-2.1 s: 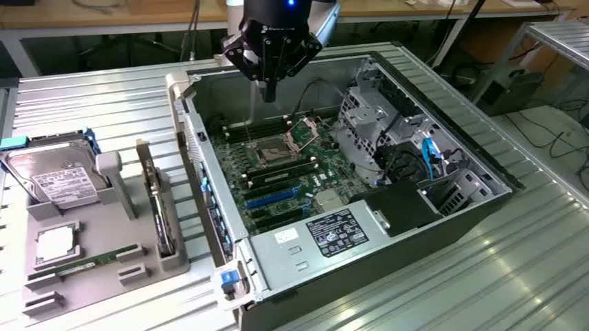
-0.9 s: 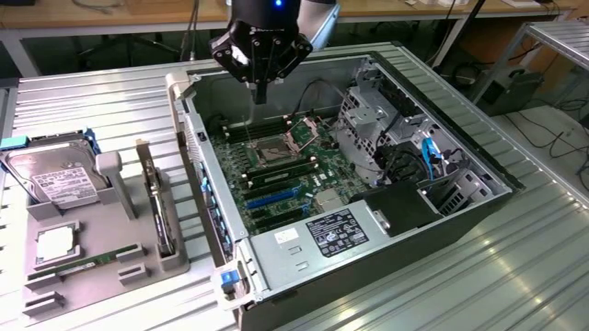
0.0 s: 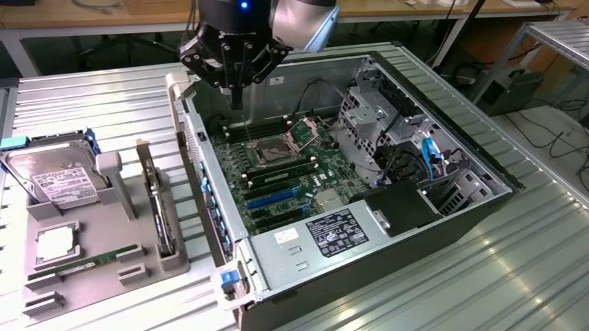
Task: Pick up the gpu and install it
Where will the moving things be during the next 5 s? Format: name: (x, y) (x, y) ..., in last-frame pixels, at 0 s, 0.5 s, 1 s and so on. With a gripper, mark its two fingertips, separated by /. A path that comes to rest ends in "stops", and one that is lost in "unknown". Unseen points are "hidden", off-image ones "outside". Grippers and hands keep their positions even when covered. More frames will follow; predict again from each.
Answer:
gripper: (234, 106)/(233, 106) (216, 110)/(215, 110) (193, 116)/(193, 116) (162, 128)/(161, 128) (146, 137)/(146, 137) (143, 144)/(143, 144) (143, 144)/(143, 144) (143, 144)/(143, 144) (143, 144)/(142, 144) (153, 143)/(133, 146) (157, 142)/(128, 146)

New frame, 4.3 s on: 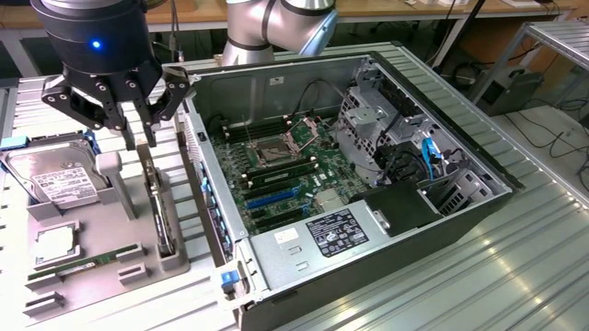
gripper: (150, 143)/(136, 145) (157, 142)/(128, 146) (156, 144)/(128, 149) (156, 152)/(128, 157) (155, 160)/(128, 165) (156, 167)/(129, 172) (158, 174)/(131, 179) (161, 184)/(134, 190) (163, 191)/(136, 196) (166, 195)/(140, 200) (171, 197)/(146, 203)

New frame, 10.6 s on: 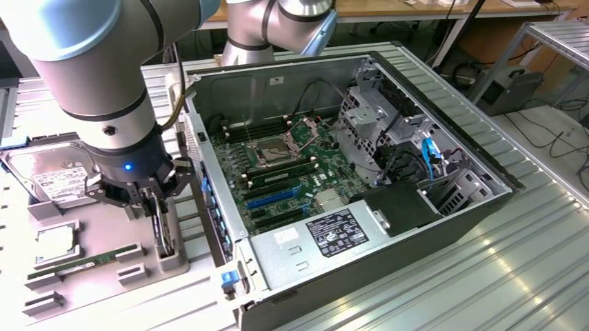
graphics card: (157, 204) (157, 204) (158, 204) (158, 204) (157, 201) (154, 195) (149, 182) (145, 172) (141, 160) (138, 148) (140, 139)
gripper: (164, 210)/(152, 213) (164, 210)/(152, 213) (164, 209)/(152, 213) (164, 209)/(152, 213) (164, 208)/(152, 211) (161, 201)/(149, 204) (157, 188)/(144, 191) (153, 177)/(140, 180) (150, 166)/(136, 169) (146, 151)/(131, 154) (148, 142)/(133, 145)

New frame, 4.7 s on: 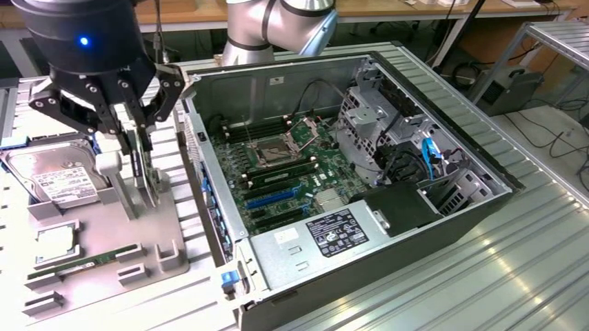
graphics card: (137, 143) (142, 137) (152, 133) (165, 130) (179, 126) (198, 122) (219, 120) (241, 120) (263, 123) (285, 125) (294, 129)
gripper: (146, 147)/(131, 150) (150, 139)/(135, 142) (159, 134)/(144, 137) (173, 129)/(158, 132) (185, 124)/(171, 126) (206, 117)/(192, 119) (226, 114)/(212, 116) (245, 111)/(232, 114) (270, 114)/(258, 116) (286, 116)/(275, 119) (302, 120)/(292, 122)

